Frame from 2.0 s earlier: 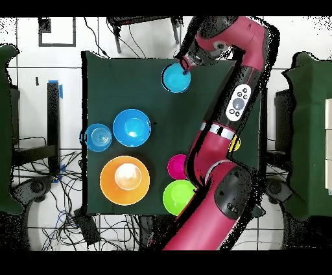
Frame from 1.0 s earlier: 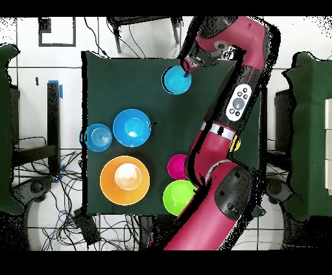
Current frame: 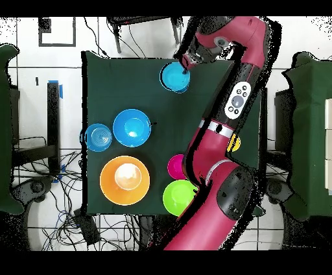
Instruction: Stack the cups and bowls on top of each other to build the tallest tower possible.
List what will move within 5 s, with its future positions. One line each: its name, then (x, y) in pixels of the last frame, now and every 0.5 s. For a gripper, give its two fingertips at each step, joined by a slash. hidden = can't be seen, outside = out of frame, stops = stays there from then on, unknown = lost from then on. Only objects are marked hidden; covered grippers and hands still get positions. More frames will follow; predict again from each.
light blue bowl: (175, 76) (174, 74) (176, 73) (179, 73) (181, 73) (182, 74) (183, 73) (183, 73) (182, 74) (180, 75) (179, 76)
gripper: (185, 71)/(185, 71) (185, 69)/(185, 69) (187, 68)/(187, 68) (190, 67)/(190, 67) (192, 68)/(192, 68) (192, 68)/(192, 68) (192, 68)/(192, 68) (194, 68)/(194, 68) (191, 69)/(191, 69) (189, 70)/(189, 70) (188, 71)/(188, 71)

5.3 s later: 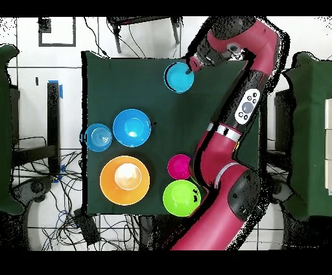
light blue bowl: (179, 77) (181, 78) (184, 82) (185, 84) (184, 84) (184, 83) (186, 82) stops
gripper: (188, 71)/(188, 71) (190, 72)/(190, 72) (193, 76)/(193, 76) (194, 79)/(194, 79) (192, 78)/(192, 78) (193, 76)/(193, 76) (195, 76)/(195, 76) stops

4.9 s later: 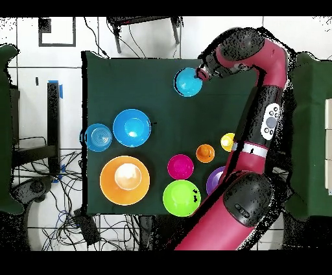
light blue bowl: (188, 82) (188, 82) (189, 83) (188, 84) (184, 83) (181, 82) (181, 83) (181, 84) stops
gripper: (197, 75)/(197, 75) (196, 75)/(196, 75) (197, 77)/(197, 77) (197, 77)/(197, 77) (195, 77)/(195, 77) (190, 76)/(190, 76) (191, 78)/(191, 78) (191, 79)/(191, 79) (189, 80)/(189, 80) stops

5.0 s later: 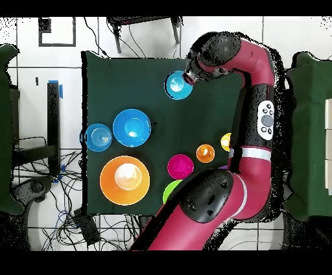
light blue bowl: (178, 85) (181, 84) (187, 87) (193, 91) (190, 90) (184, 87) (183, 88) (184, 89) stops
gripper: (188, 79)/(188, 79) (190, 78)/(190, 78) (197, 80)/(197, 80) (201, 83)/(201, 83) (195, 80)/(195, 80) (191, 79)/(191, 79) (193, 81)/(193, 81) (193, 81)/(193, 81) (192, 81)/(192, 81) (192, 82)/(192, 82) (194, 83)/(194, 83)

